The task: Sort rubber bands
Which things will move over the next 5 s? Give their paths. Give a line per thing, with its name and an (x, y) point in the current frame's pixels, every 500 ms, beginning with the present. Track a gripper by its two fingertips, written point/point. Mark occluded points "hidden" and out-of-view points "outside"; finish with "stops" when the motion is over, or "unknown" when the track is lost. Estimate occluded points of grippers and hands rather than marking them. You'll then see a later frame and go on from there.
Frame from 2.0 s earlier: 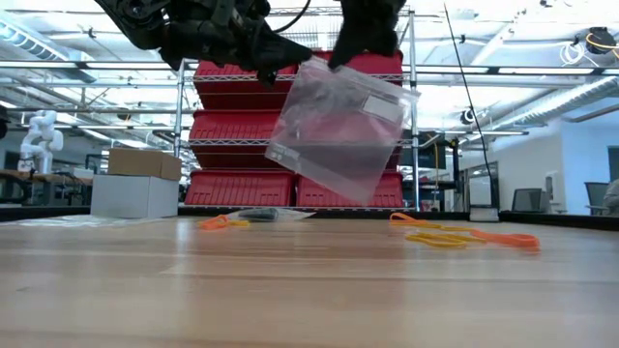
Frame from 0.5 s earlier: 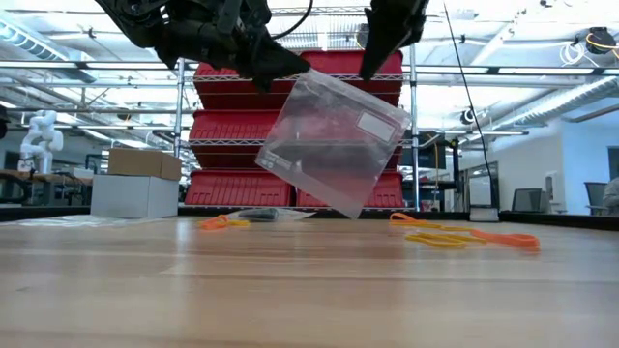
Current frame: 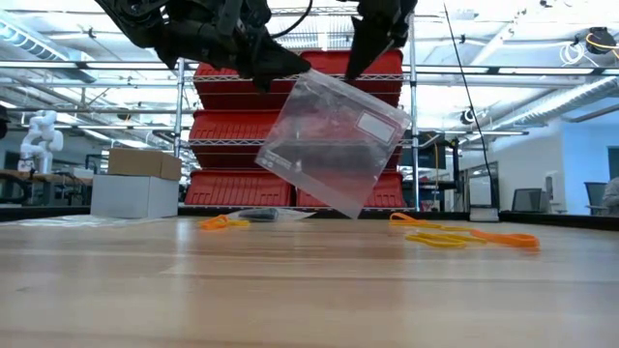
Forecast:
clear plastic zip bag: (334, 142) (330, 144) (321, 147) (312, 150) (304, 148) (297, 144) (289, 140) (298, 147) (307, 154) (315, 160) (315, 160)
robot's left gripper: (308, 67)/(308, 67) (308, 70)/(308, 70) (305, 78)/(305, 78) (306, 77)/(306, 77) (307, 75)/(307, 75) (308, 73)/(308, 73) (308, 75)/(308, 75) (306, 80)/(306, 80) (303, 87)/(303, 87) stops
robot's right gripper: (347, 80)/(347, 80) (333, 93)/(333, 93) (333, 115)/(333, 115) (322, 123)/(323, 124) (318, 116)/(322, 120) (301, 130)/(302, 130) (302, 120)/(311, 130) (314, 97)/(323, 112) (355, 80)/(364, 96) (424, 188)/(439, 189) (426, 230)/(437, 227)

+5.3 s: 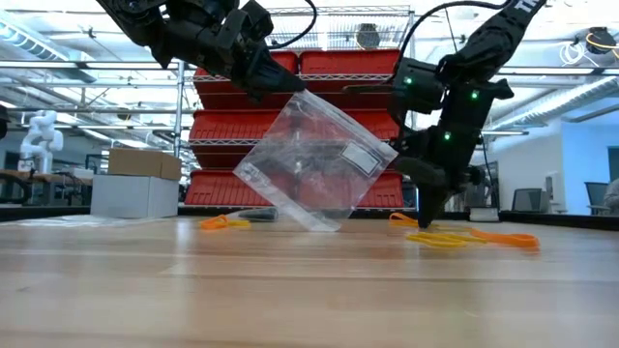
clear plastic zip bag: (315, 160) (314, 161) (320, 157) (332, 142) (339, 130) (338, 130) (336, 130) (333, 132) (330, 134) stops
yellow rubber band: (443, 228) (386, 148) (368, 93) (363, 73) (360, 71) (357, 70) (355, 81) (353, 92) (352, 102) (350, 113) (352, 124)
robot's left gripper: (302, 88)/(302, 88) (302, 88)/(302, 88) (305, 83)/(305, 83) (312, 66)/(312, 66) stops
robot's right gripper: (421, 228)/(422, 228) (390, 130)/(390, 130) (364, 73)/(364, 73) (364, 57)/(364, 57) (354, 55)/(354, 55) (354, 46)/(354, 46) (343, 56)/(343, 56) (346, 69)/(346, 69) (343, 91)/(343, 91) (342, 94)/(342, 94) (347, 109)/(353, 113)

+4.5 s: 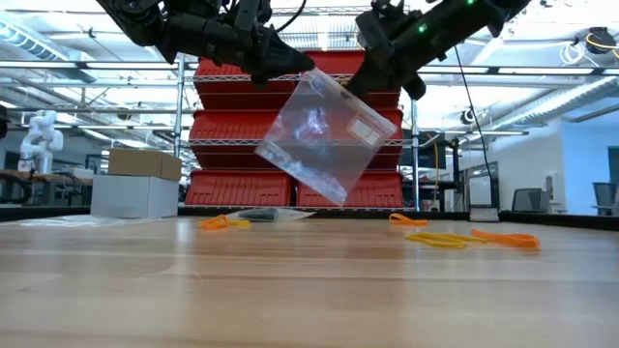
clear plastic zip bag: (327, 136) (326, 136) (328, 137) (328, 138) (335, 130) (343, 121) (351, 111) (351, 112) (348, 123) (345, 136) (340, 144)
yellow rubber band: (350, 113) (352, 124) (357, 124) (356, 126) (359, 120) (362, 112) (365, 104) (362, 109) (362, 131) (363, 159) (348, 171)
robot's left gripper: (312, 65)/(312, 65) (313, 64)/(313, 64) (312, 67)/(312, 67) (310, 70)/(310, 70) (311, 68)/(311, 68) (311, 68)/(311, 68) (310, 70)/(310, 70) (310, 69)/(310, 69) (305, 79)/(305, 79) (316, 82)/(316, 82) (314, 85)/(314, 85)
robot's right gripper: (342, 94)/(342, 94) (347, 109)/(353, 113) (349, 68)/(355, 74) (403, 98)/(407, 100) (389, 135)/(394, 139) (378, 126)/(378, 126) (371, 85)/(371, 85) (374, 82)/(375, 82) (375, 107)/(375, 107) (370, 114)/(370, 114) (370, 109)/(373, 111)

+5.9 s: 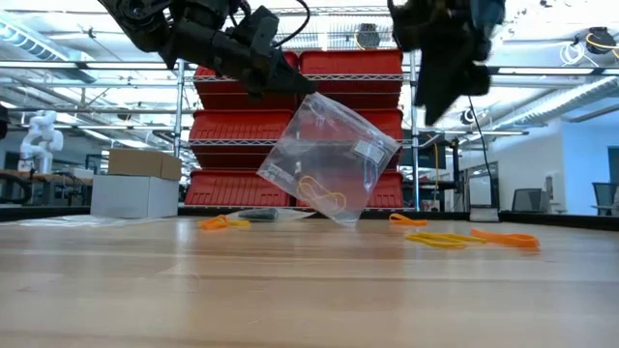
yellow rubber band: (322, 193) (319, 199) (318, 199) (321, 194) (323, 190) (324, 189) (317, 186) (312, 185) (315, 189) (318, 192) (321, 187)
yellow rubber band: (444, 240) (444, 239) (440, 238) (399, 162) (364, 99) (353, 100) (348, 111) (347, 112) (350, 103) (354, 95) (354, 96)
robot's right gripper: (417, 109)/(427, 126) (425, 231)/(441, 228) (430, 250)/(431, 249) (374, 141)/(374, 141) (354, 75)/(354, 75) (348, 91)/(348, 91) (341, 103)/(341, 103) (341, 112)/(341, 112) (347, 95)/(347, 95) (351, 84)/(351, 84) (350, 84)/(350, 84)

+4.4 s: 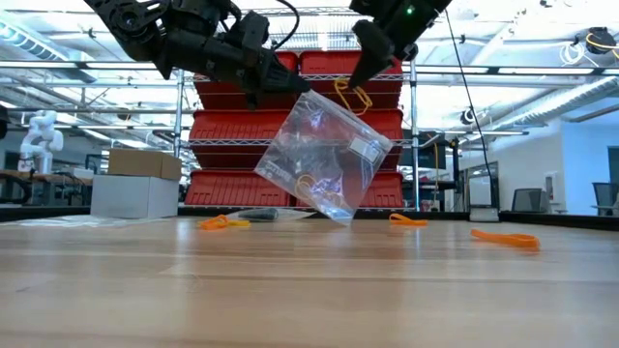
clear plastic zip bag: (325, 157) (327, 152) (329, 144) (330, 143) (333, 142) (334, 140) (317, 154) (292, 144) (272, 131) (266, 130) (265, 130)
yellow rubber band: (318, 192) (321, 188) (325, 180) (325, 178) (329, 177) (334, 173) (318, 187) (296, 174) (275, 159) (268, 158) (267, 158)
yellow rubber band: (353, 96) (354, 96) (353, 99) (355, 107) (355, 116) (344, 141) (323, 189) (300, 178) (279, 162) (271, 160) (271, 160)
robot's left gripper: (308, 87)/(308, 87) (310, 79)/(310, 79) (310, 79)/(310, 79) (311, 75)/(311, 75) (312, 74)/(312, 74) (311, 77)/(311, 77) (301, 82)/(301, 82) (285, 82)/(285, 82) (254, 67)/(254, 67) stops
robot's right gripper: (349, 84)/(349, 84) (350, 84)/(350, 84) (348, 85)/(348, 85) (342, 103)/(342, 103) (341, 105)/(344, 108) (347, 72)/(351, 82) (386, 78)/(387, 90) (370, 118)/(373, 129) (272, 170)/(284, 176) (234, 217)/(251, 214) (246, 228)/(248, 227)

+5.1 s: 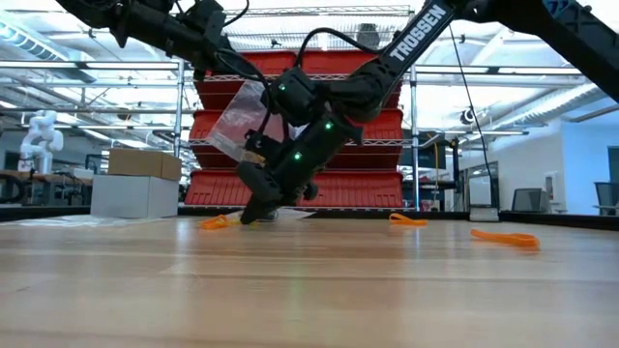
clear plastic zip bag: (265, 130) (265, 130) (268, 129) (275, 124) (284, 113) (286, 110) (280, 109) stops
yellow rubber band: (267, 158) (267, 158) (269, 158) (276, 156) (286, 146) (290, 142) (283, 140) (272, 142) (274, 143) (280, 143) (285, 144)
yellow rubber band: (271, 160) (271, 160) (274, 161) (282, 159) (293, 148) (296, 144) (288, 142) (276, 145) (278, 146) (284, 147) (290, 147)
yellow rubber band: (238, 222) (251, 194) (280, 111) (308, 60) (313, 47) (316, 62) (316, 80) (314, 94) (314, 101) (316, 105) (317, 110)
robot's left gripper: (252, 70)/(252, 70) (253, 69)/(253, 69) (255, 66)/(255, 66) (261, 60)/(261, 60) (265, 47)/(265, 47) (266, 45)/(266, 45) (267, 41)/(267, 41) (267, 40)/(267, 40) (267, 47)/(267, 47) (277, 60)/(277, 60) (258, 42)/(258, 42)
robot's right gripper: (247, 228)/(248, 228) (260, 175)/(260, 175) (286, 62)/(286, 62) (307, 21)/(307, 21) (309, 14)/(309, 14) (313, 37)/(313, 37) (306, 67)/(306, 67) (295, 74)/(295, 74) (293, 63)/(296, 67) (330, 45)/(332, 51) (354, 74)/(357, 82)

